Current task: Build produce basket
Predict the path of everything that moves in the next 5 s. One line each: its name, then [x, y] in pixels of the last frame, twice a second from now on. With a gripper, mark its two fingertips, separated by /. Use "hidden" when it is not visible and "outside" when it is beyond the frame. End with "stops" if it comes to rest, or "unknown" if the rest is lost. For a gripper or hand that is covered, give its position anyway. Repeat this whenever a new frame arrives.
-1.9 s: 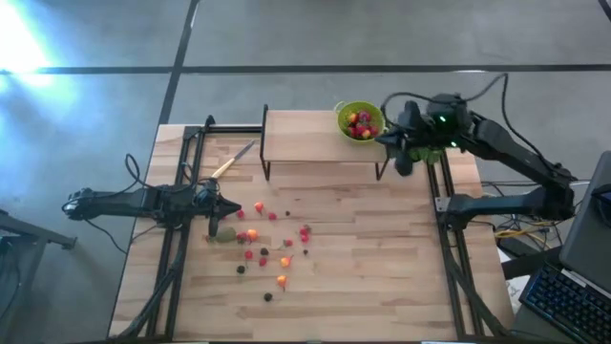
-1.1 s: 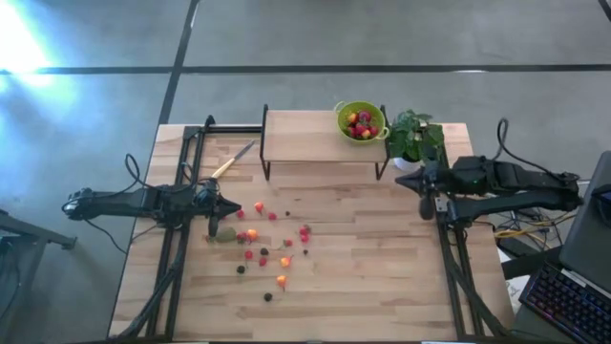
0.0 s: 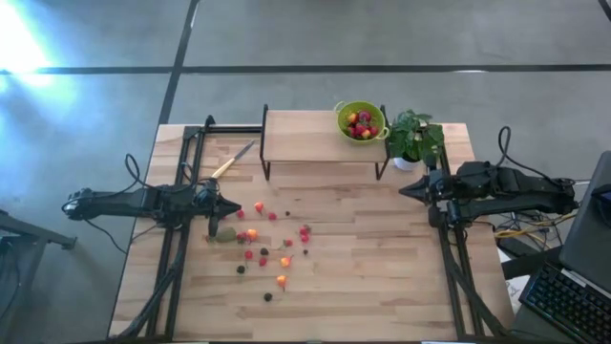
robot's left gripper: [240, 210]/[240, 211] [240, 210]/[240, 211] [241, 208]/[241, 209] [239, 182]/[240, 183] [245, 184]/[245, 187] [259, 198]/[259, 212] [264, 189]/[268, 202] [257, 191]/[261, 204] [249, 185]/[255, 197] [244, 181]/[251, 192] [247, 186]/[254, 197]

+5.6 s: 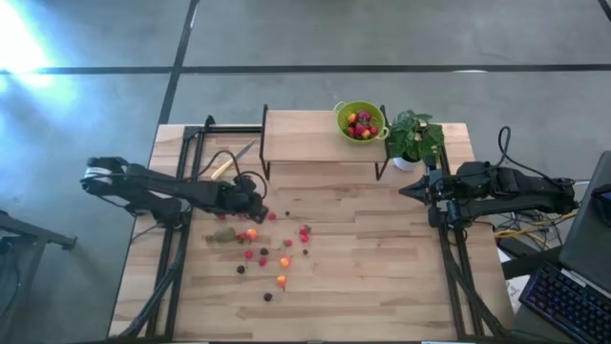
red-yellow cherry: hidden hidden hidden hidden hidden hidden hidden [294, 207] [299, 210] [310, 216] [327, 220]
robot's left gripper: [249, 198]/[259, 204] [255, 201]/[266, 207] [255, 204]/[266, 209] [259, 202]/[264, 205] [260, 202]/[264, 205] [263, 199]/[268, 202] [271, 198]/[276, 201] [295, 203]/[298, 208] [304, 207]/[306, 212] [314, 213]/[315, 219] [333, 217]/[334, 223]

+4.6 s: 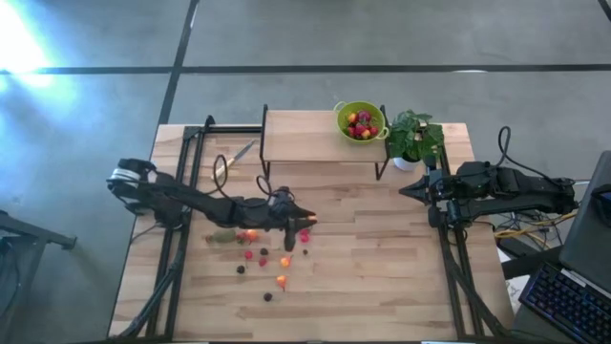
red-yellow cherry: [312, 218] [331, 220] [335, 201] [335, 185] [333, 200] [331, 215] [332, 222] [331, 227] stops
robot's left gripper: [317, 215]/[318, 221] [338, 217]/[338, 224] [343, 201]/[344, 208] [333, 173]/[336, 179] [329, 201]/[330, 207] [334, 213]/[335, 218] [337, 221]/[338, 228] [321, 216]/[322, 226] [257, 203]/[262, 213] [220, 207]/[227, 215] [217, 209]/[224, 217]

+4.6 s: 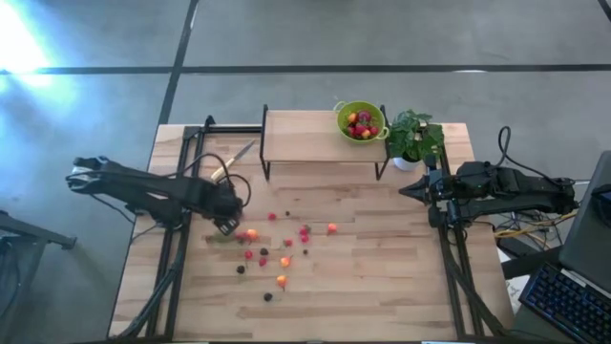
robot's left gripper: [216, 207]/[223, 215] [219, 212]/[226, 220] [197, 228]/[205, 236] [171, 242]/[181, 248] [146, 253]/[153, 256] [126, 253]/[132, 257] [118, 252]/[129, 256] [112, 259]/[125, 265] [184, 253]/[193, 259] [218, 220]/[226, 230] [210, 203]/[223, 212]

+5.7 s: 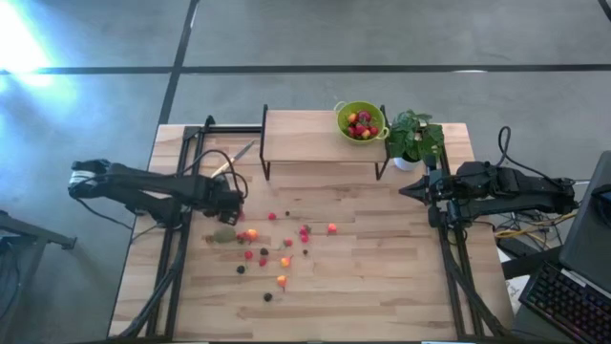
red strawberry: hidden hidden hidden hidden [289, 199] [304, 205] [321, 213] hidden [321, 217] stops
robot's left gripper: [211, 208]/[225, 215] [218, 212]/[231, 218] [220, 213]/[230, 217] [228, 213]/[235, 217] [273, 200]/[278, 204] [305, 202]/[308, 208] [323, 210]/[325, 218] [320, 211]/[323, 219] [320, 209]/[324, 221] [300, 203]/[305, 216] [259, 222]/[264, 236]

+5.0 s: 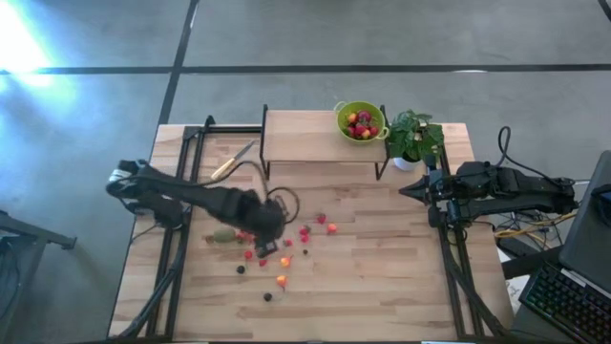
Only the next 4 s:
green-brown kiwi: [224, 235] hidden [224, 235] [224, 235] [224, 235] [225, 235] [233, 236] [256, 236] [278, 236]
robot's left gripper: [262, 220]/[267, 234] [222, 235]/[229, 248] [204, 239]/[212, 251] [201, 235]/[209, 247] [204, 231]/[211, 243] [207, 235]/[210, 241] [208, 246]/[211, 251] [248, 253]/[250, 258] [289, 229]/[289, 235]

